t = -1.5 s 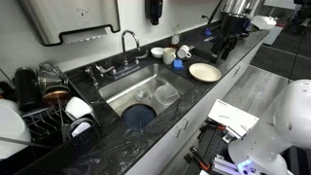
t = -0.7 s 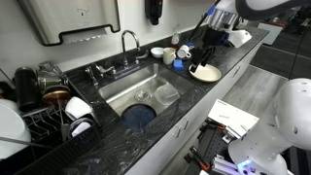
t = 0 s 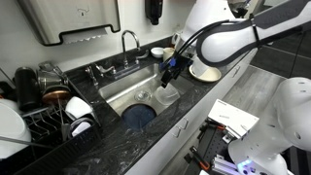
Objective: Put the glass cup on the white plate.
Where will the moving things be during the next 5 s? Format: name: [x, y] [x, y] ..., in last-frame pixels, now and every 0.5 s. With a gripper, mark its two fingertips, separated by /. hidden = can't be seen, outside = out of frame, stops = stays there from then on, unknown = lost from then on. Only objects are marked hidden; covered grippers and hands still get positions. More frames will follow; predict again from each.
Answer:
gripper: [173, 78]/[164, 86] [171, 78]/[161, 86] [159, 82]/[148, 91] [150, 82]/[141, 91] [145, 86]/[136, 93] [144, 86]/[136, 92] [143, 86]/[134, 92] [143, 87]/[134, 92] [143, 91]/[134, 96] [139, 95]/[135, 97] [137, 94]/[137, 95]

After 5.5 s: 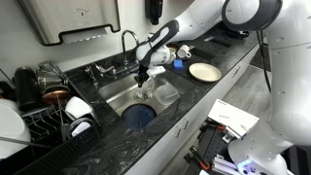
clear glass cup: [148, 84] [154, 76] [157, 71] [160, 68] [163, 65] [172, 60] [178, 57] [182, 55] [186, 54] stops
gripper: [140, 87]/[140, 87] [146, 80]/[146, 80] [150, 75]/[149, 75] [150, 76]/[149, 76] [155, 67]/[155, 67] [166, 59]/[165, 59] [171, 55]/[171, 55] [176, 55]/[175, 55] [184, 56]/[183, 56] stops

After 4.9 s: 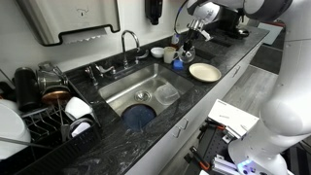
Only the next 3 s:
clear glass cup: [187, 54] [189, 53] [194, 56] [201, 61] [203, 63] [203, 65] [202, 67]
gripper: [184, 56]/[184, 56] [185, 56]/[185, 56] [194, 55]/[194, 55] [200, 60]/[200, 60] [199, 66]/[198, 66] [201, 67]/[198, 66] [205, 57]/[200, 56]

